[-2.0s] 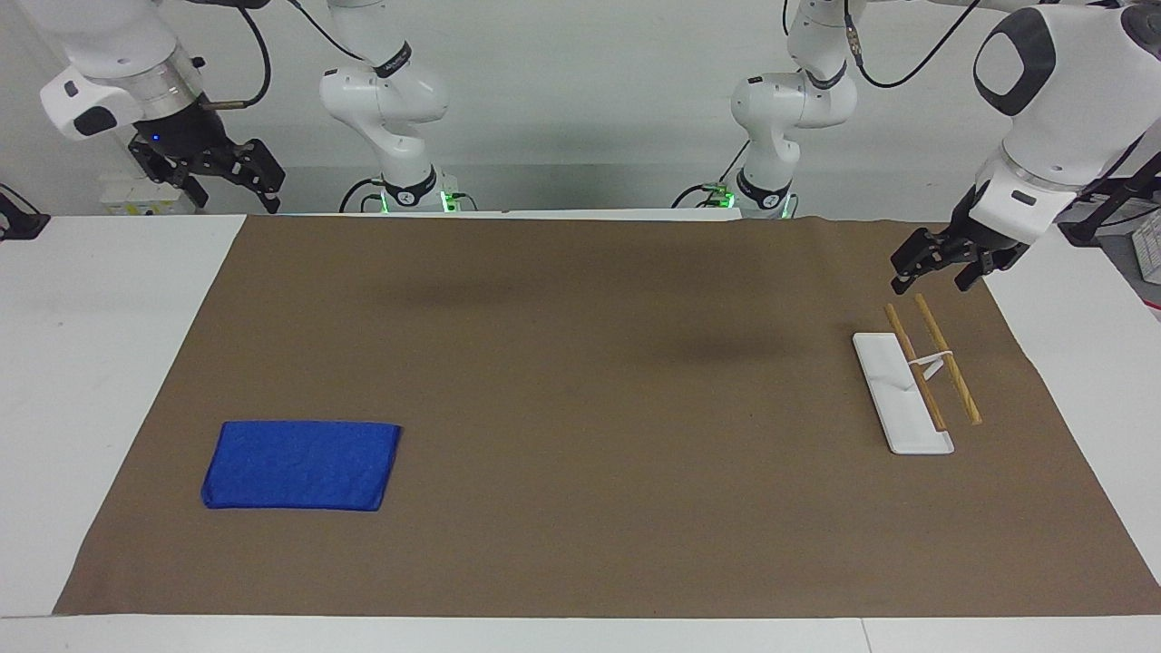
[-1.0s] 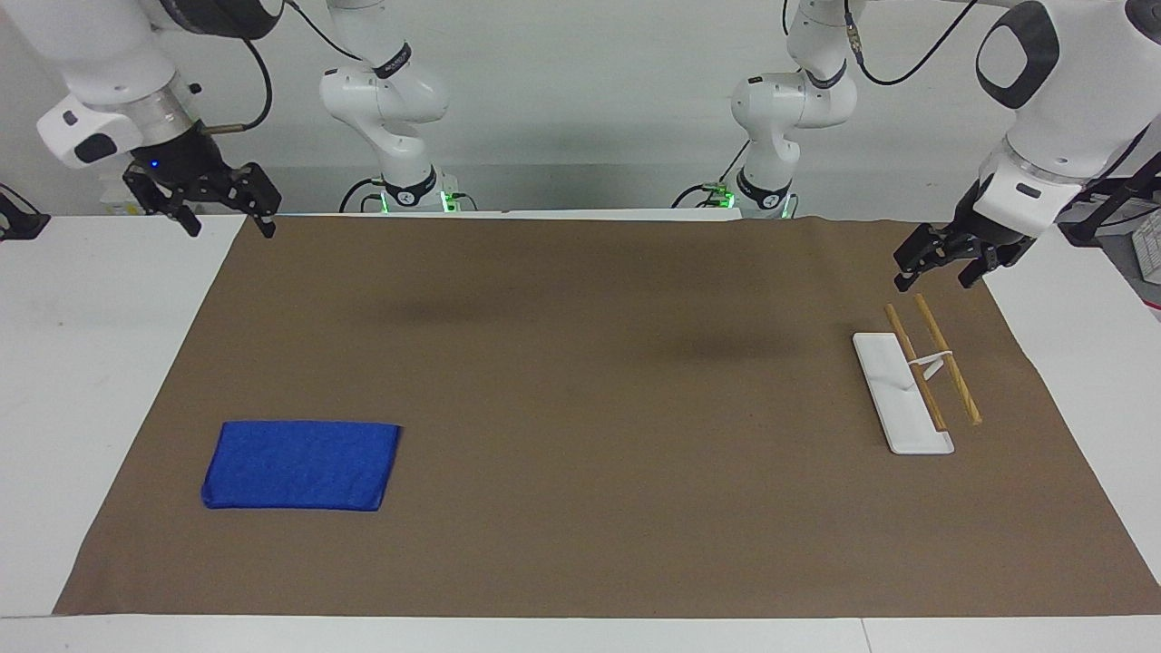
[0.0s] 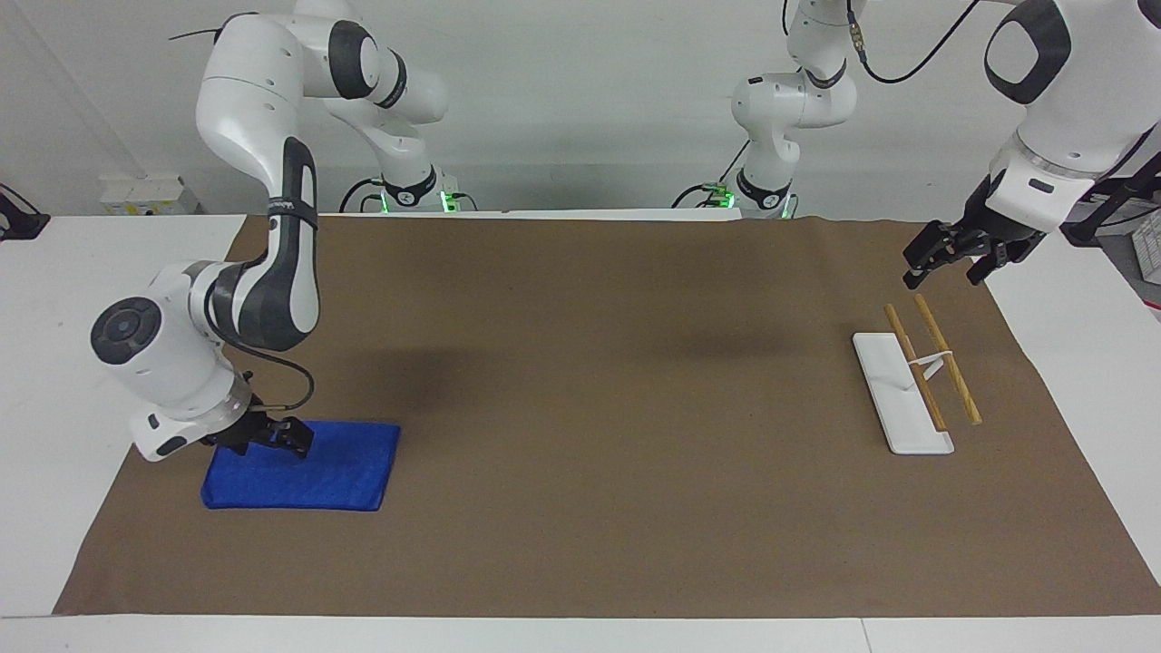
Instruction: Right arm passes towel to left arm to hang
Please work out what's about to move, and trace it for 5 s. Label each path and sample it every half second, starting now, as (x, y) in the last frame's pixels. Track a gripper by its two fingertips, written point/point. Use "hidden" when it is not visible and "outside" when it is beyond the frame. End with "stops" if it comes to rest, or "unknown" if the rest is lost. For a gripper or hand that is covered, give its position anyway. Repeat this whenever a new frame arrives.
blue towel: (301, 464) (301, 464) (301, 464) (303, 466) (318, 462) (388, 431) (489, 383) (580, 318) (628, 310) stops
robot's left gripper: (913, 284)/(971, 279) (903, 281)/(962, 277) (901, 280)/(959, 277) (888, 279)/(948, 278) (884, 280)/(944, 279) (877, 281)/(936, 279) (846, 297)/(888, 286) (812, 330)/(820, 299) (727, 352)/(725, 310) (694, 351)/(693, 311) (667, 355)/(666, 322)
robot's right gripper: (246, 450)/(302, 452) (263, 464)/(317, 466) (273, 466)/(324, 467) (284, 470)/(319, 468) (309, 462)/(312, 462) (371, 425)/(374, 426) (482, 374)/(485, 374) (560, 316)/(562, 317) (611, 308)/(613, 309) stops

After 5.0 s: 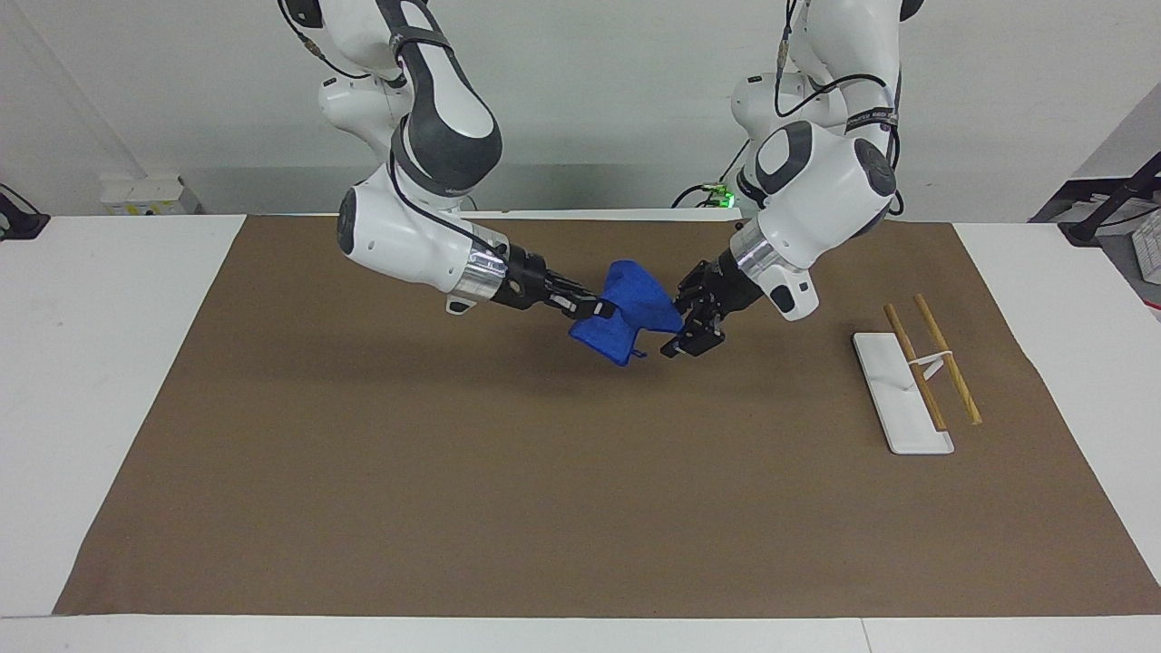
blue towel: (626, 312) (622, 313) (622, 314) (615, 317) (647, 366) (689, 369) (745, 380) (786, 391) (805, 388) stops
robot's left gripper: (667, 355)/(666, 323) (644, 339)/(645, 329) (641, 333)/(641, 332) (641, 333)/(641, 332) (647, 337)/(648, 336) (708, 362)/(708, 361) (776, 372)/(776, 371) (809, 378)/(809, 377) (830, 375)/(831, 374) stops
robot's right gripper: (609, 309)/(611, 310) (609, 309)/(611, 310) (614, 311)/(616, 312) (600, 307)/(620, 320) (517, 344)/(565, 344) (357, 367)/(417, 373) (240, 286)/(307, 301) (199, 255)/(269, 271) (189, 251)/(260, 267) (190, 251)/(261, 266) (174, 228)/(249, 236)

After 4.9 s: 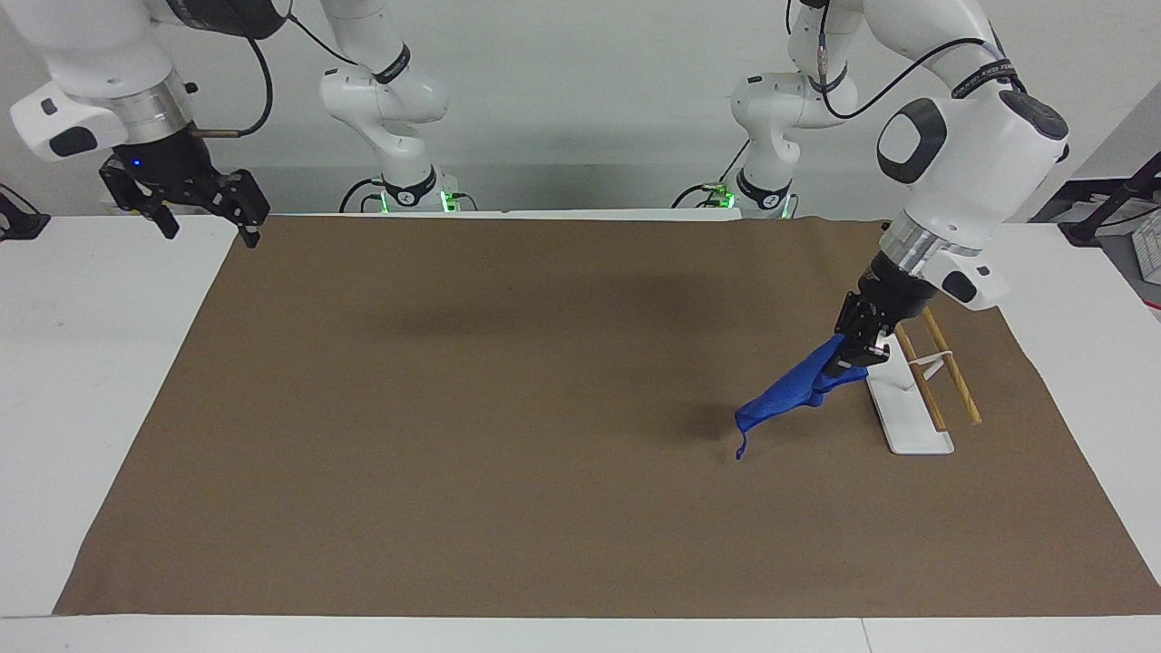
blue towel: (800, 386) (868, 389) (915, 376) (937, 372) (956, 370) (956, 374) (951, 377) (954, 376) (928, 387) stops
robot's left gripper: (831, 373)/(830, 372) (902, 372)/(901, 371) (953, 352)/(953, 351) (985, 345)/(985, 344) (1023, 342)/(1023, 341) (1027, 354)/(1027, 353) (1026, 363)/(1026, 362) (1033, 360)/(1033, 359) (1037, 365)/(1039, 350) (1032, 369)/(1042, 341) (971, 360)/(1011, 345)
robot's right gripper: (177, 235)/(252, 243) (191, 217)/(264, 222) stops

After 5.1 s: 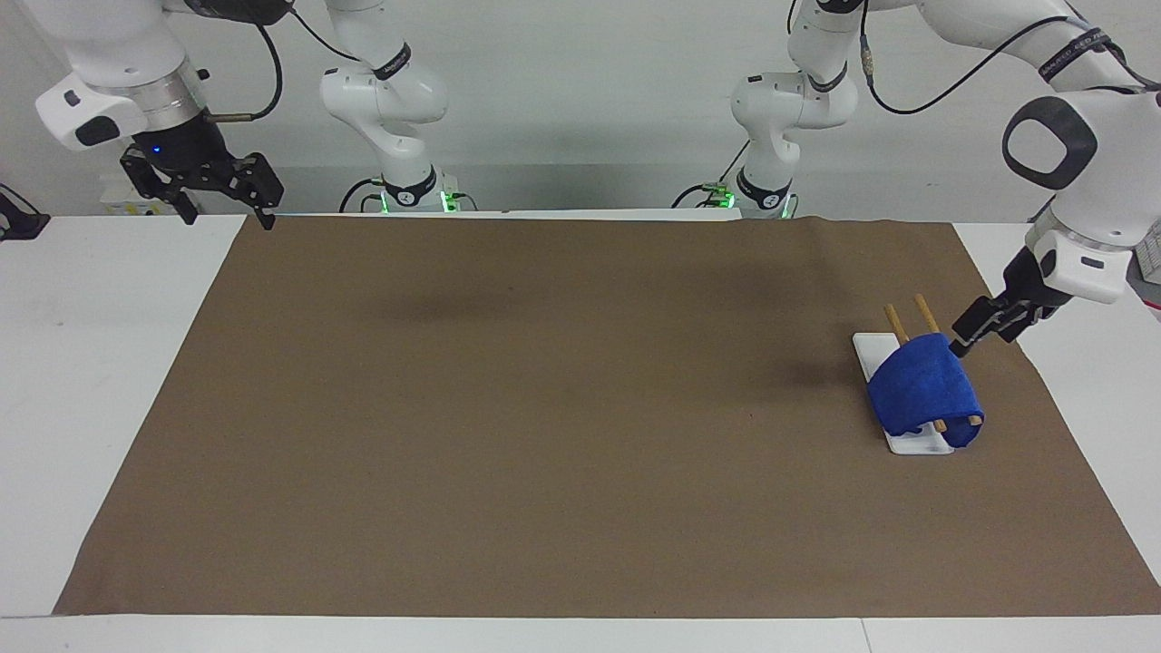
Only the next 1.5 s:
robot's left gripper: (958, 351)/(1004, 337) (901, 312)/(962, 304) stops

